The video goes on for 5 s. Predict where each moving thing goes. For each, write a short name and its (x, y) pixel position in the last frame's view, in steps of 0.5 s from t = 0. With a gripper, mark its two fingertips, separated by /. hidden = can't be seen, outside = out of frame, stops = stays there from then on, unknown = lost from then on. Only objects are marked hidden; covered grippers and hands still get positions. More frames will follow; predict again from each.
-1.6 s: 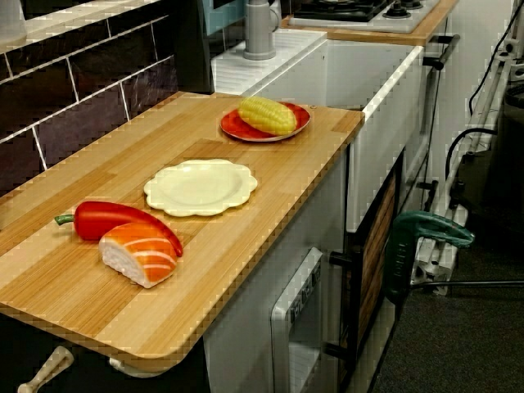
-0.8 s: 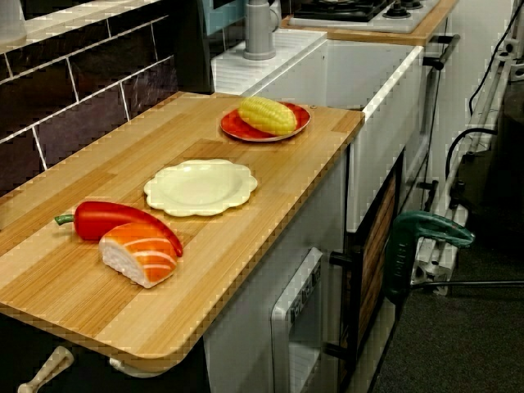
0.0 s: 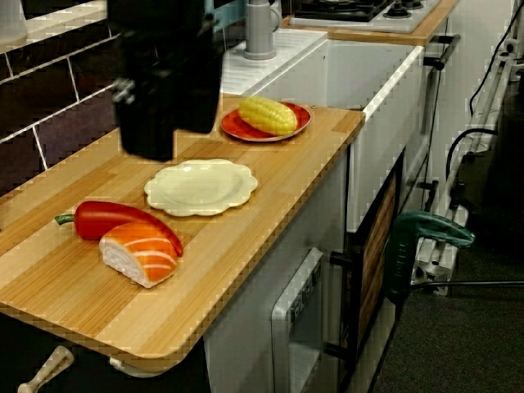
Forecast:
salmon sushi toy: (138, 254) (138, 254) (138, 254) (138, 254) (138, 254) (133, 256) (126, 239) (118, 195) (110, 150) hidden hidden
black robot gripper: (149, 156)/(194, 129) (109, 177)/(172, 153) (91, 199)/(163, 175) (107, 222)/(174, 194) (123, 245)/(185, 214) (106, 268)/(168, 235) (95, 265)/(154, 231) (93, 222)/(147, 190) (90, 179)/(140, 149) outside outside

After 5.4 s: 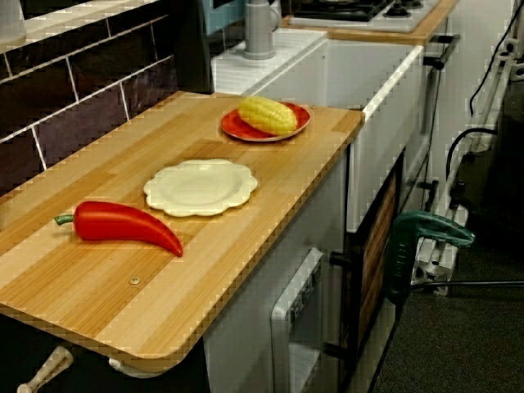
salmon sushi toy: hidden hidden (161, 88) (175, 106) (199, 136) (216, 159) (207, 154) (213, 158) (219, 162) (220, 167) (219, 172)
black robot gripper: outside outside (161, 98)/(195, 88) (175, 117)/(206, 105) (199, 147)/(225, 133) (216, 171)/(239, 155) (207, 167)/(230, 152) (214, 171)/(236, 155) (220, 175)/(241, 158) (216, 174)/(238, 155) (204, 169)/(228, 149)

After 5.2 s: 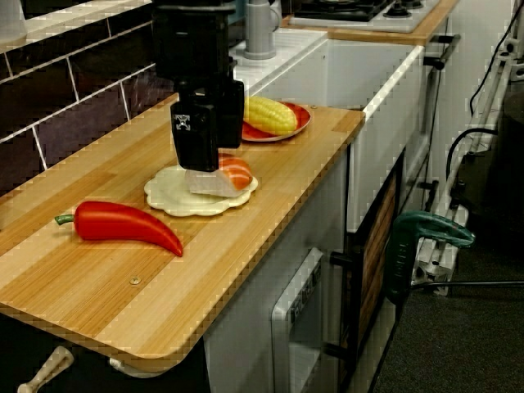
red chili pepper: (121, 224) (121, 224) (121, 224) (121, 224) (122, 224) (126, 215) (146, 168) (166, 121) (180, 110) (192, 108) (204, 106)
black robot gripper: (199, 168)/(224, 146) (168, 189)/(194, 166) (138, 210)/(164, 187) (121, 223)/(148, 199) (114, 231)/(140, 206) (111, 227)/(137, 203) (126, 179)/(157, 159) (140, 130)/(177, 114) (156, 117)/(193, 107) (172, 113)/(209, 109) (188, 109)/(224, 111)

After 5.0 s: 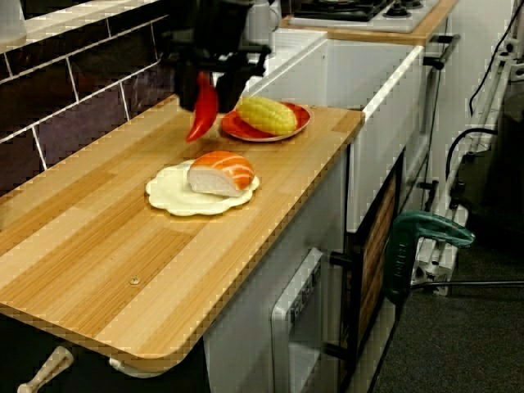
salmon sushi toy: (220, 174) (220, 174) (220, 174) (220, 174) (220, 174) (220, 174) (220, 174) (220, 174) (220, 174) (215, 159) (206, 133)
red chili pepper: (204, 106) (167, 124) (153, 141) (146, 147) stops
black robot gripper: (188, 109)/(224, 111) (154, 126)/(192, 125) (145, 135)/(192, 132) (133, 124)/(184, 115) (152, 130)/(199, 115) (179, 143)/(221, 123) (186, 156)/(226, 133) (189, 168)/(228, 145) (192, 181)/(229, 156) (189, 170)/(225, 146) (182, 143)/(215, 121)

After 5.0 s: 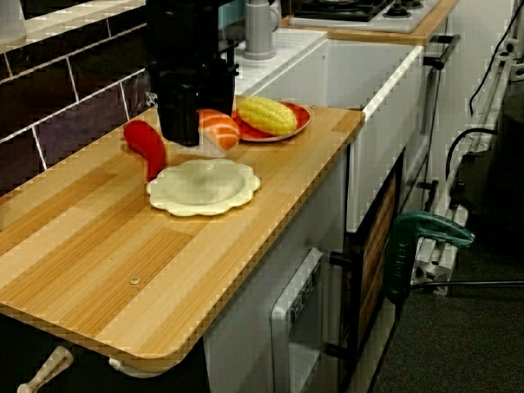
salmon sushi toy: (206, 133) (211, 112) (206, 106) (193, 121) (188, 130) (186, 131) stops
black robot gripper: (182, 143)/(215, 121) (189, 118)/(223, 103) (187, 109)/(220, 98) (172, 117)/(206, 109) (177, 110)/(214, 104) (205, 87)/(244, 79) (233, 65)/(274, 54) (276, 81)/(313, 72) (271, 102)/(306, 94) (267, 115)/(299, 106) (262, 123)/(292, 112)

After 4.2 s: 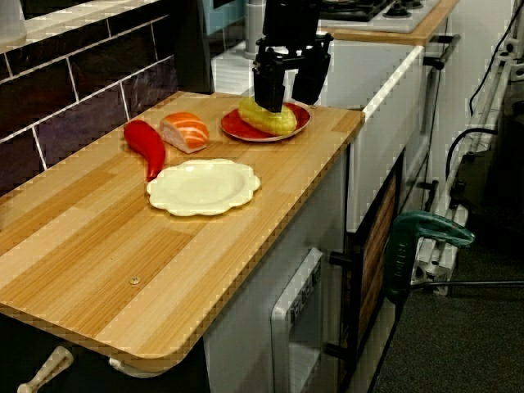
yellow corn cob: (267, 115) (266, 115) (265, 115) (274, 58) (254, 62) (225, 90) (208, 117) (209, 141) (210, 165) (215, 171) (219, 177)
black robot gripper: (269, 110)/(304, 102) (265, 118)/(297, 108) (261, 127)/(289, 114) (278, 73)/(289, 59) (268, 77)/(263, 62) (247, 106)/(228, 90) (234, 133)/(209, 116) (235, 155)/(212, 138) (235, 178)/(215, 160) (218, 165)/(210, 142) (201, 151)/(206, 123)

